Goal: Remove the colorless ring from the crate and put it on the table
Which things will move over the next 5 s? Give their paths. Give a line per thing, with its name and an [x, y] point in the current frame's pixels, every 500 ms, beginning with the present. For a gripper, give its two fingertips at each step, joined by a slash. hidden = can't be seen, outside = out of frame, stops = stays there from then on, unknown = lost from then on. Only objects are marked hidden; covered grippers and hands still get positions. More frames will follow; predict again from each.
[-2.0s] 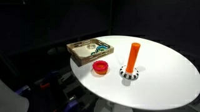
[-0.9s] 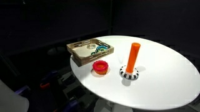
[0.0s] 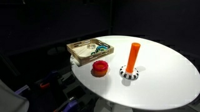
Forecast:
gripper: [92, 3]/[86, 5] [93, 10]/[87, 11] [93, 12]/[88, 13] [94, 24]/[90, 22] [95, 34]/[91, 31] [95, 42]/[91, 39] [94, 44]/[91, 40] [94, 46]/[90, 43] [95, 49]/[91, 46] stops

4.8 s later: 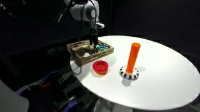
clear plastic ring: [91, 46] [91, 46] [92, 46] [93, 46] [96, 45] [100, 45] [105, 51] [109, 54] [110, 56] [110, 58] [111, 59]
gripper: [95, 49]/[91, 46] [95, 49]/[92, 47] [94, 49]/[93, 48] [95, 47]/[94, 46] [98, 44]/[97, 44] [102, 48]/[101, 47] [106, 54]/[105, 53] [110, 58]/[109, 57] [112, 61]/[111, 60] [112, 63]/[111, 62] [111, 63]/[111, 61]

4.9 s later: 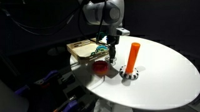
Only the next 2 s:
gripper: [111, 63]/[111, 62] [111, 63]/[110, 59] [109, 58]/[107, 53] [100, 47]/[97, 43] [94, 38]/[89, 34]

